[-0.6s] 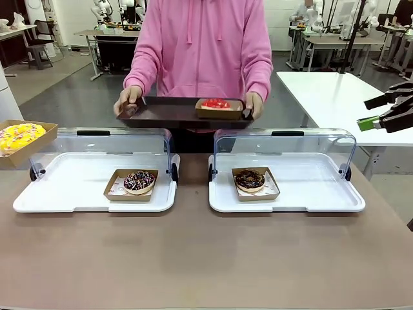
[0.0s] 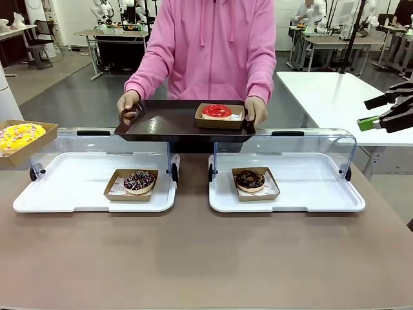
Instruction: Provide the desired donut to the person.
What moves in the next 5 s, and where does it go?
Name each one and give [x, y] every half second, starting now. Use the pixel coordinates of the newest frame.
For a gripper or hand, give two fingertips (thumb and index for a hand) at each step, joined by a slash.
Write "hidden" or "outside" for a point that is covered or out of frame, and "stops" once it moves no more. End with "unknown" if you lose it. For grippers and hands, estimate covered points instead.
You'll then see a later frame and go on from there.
yellow donut in a cardboard box: [17, 143] [17, 143] [29, 134] [88, 99] [148, 95] [159, 106] [159, 116] [159, 116] [157, 111] [163, 103] [238, 105]
red donut in a cardboard box: [220, 116] [219, 115] [219, 115] [219, 115] [219, 115] [219, 115] [219, 115] [219, 115] [215, 111] [214, 98] [258, 96]
dark serving tray: [185, 121] [184, 120] [184, 120] [184, 120] [184, 120] [184, 120] [184, 120] [184, 120] [181, 116] [187, 105] [249, 106]
hand on the left: [128, 108]/[123, 117] [126, 108]/[122, 117] [124, 108]/[121, 116] [124, 108]/[121, 116] [124, 108]/[121, 116] [124, 108]/[121, 116] [124, 108]/[121, 117] [124, 108]/[121, 117] [123, 105]/[120, 114] [130, 98]/[128, 107] [210, 93]/[210, 99]
hand on the right: [250, 119]/[256, 127] [250, 120]/[255, 128] [250, 120]/[255, 129] [250, 120]/[255, 129] [250, 120]/[255, 129] [250, 120]/[255, 129] [250, 120]/[255, 129] [250, 120]/[255, 129] [245, 114]/[249, 123] [240, 98]/[246, 105] [283, 104]/[288, 111]
robot's left gripper: outside outside outside [61, 110]/[61, 110] [131, 103]/[131, 103] [144, 115]/[144, 114] [139, 128]/[147, 112] [138, 126]/[146, 110] [135, 125]/[142, 111] stops

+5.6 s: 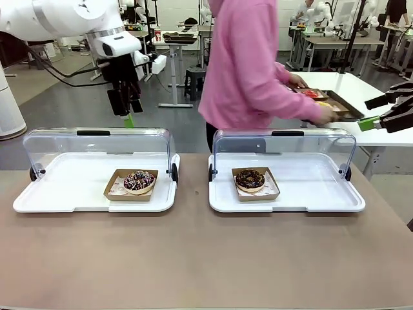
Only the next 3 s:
yellow donut in a cardboard box: [329, 108] [340, 113] [350, 119] stops
red donut in a cardboard box: [311, 95] [322, 100] [334, 106] stops
dark serving tray: [324, 107] [334, 111] [343, 116] stops
hand on the right: [334, 111]/[339, 118] [334, 115]/[337, 122] [333, 119]/[335, 126] [244, 143]/[237, 149] [236, 142]/[231, 149] [252, 147]/[247, 154] [254, 148]/[250, 155]
robot's left gripper: [131, 127]/[140, 113] [73, 120]/[85, 103] [36, 138]/[38, 117] [7, 145]/[6, 123] [1, 142]/outside stops

